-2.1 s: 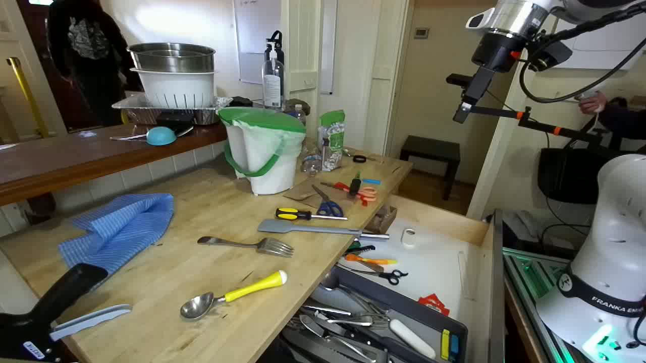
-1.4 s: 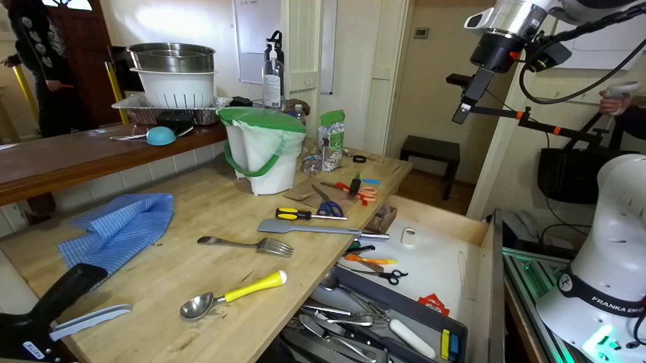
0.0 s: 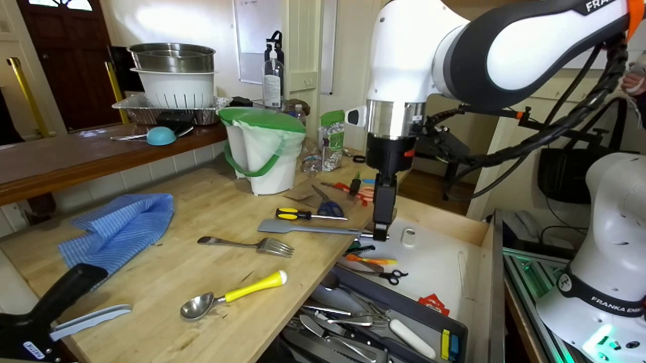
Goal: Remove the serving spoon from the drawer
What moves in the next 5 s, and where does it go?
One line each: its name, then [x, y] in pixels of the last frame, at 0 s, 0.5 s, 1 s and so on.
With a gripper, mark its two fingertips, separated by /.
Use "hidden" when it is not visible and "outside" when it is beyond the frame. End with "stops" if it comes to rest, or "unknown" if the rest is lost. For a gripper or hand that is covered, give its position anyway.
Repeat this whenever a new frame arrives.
gripper: [381, 213]/[380, 237] [380, 278]/[368, 316] [394, 314]/[384, 350] [363, 311]/[356, 343] [343, 331]/outside [346, 333]/outside [356, 351]/outside [388, 333]/outside [375, 330]/outside [349, 339]/outside [346, 360]/outside

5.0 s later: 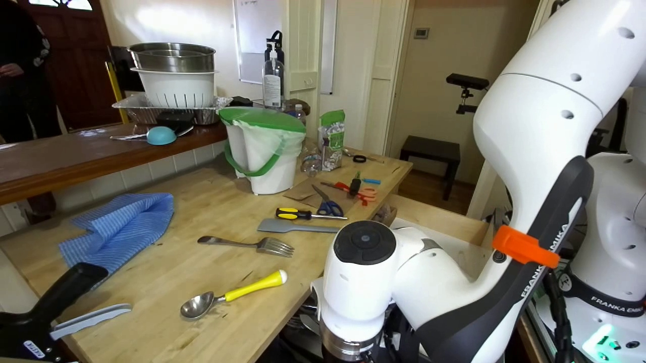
black serving spoon with steel handle: hidden hidden hidden hidden hidden hidden [343, 333] [348, 234] [336, 194] [316, 189] [293, 189]
gripper: [346, 360]/outside outside outside outside outside outside [388, 362]/outside [368, 248]/[368, 249] [355, 188]/[355, 188] [341, 195]/[340, 195] [314, 204]/[313, 205]

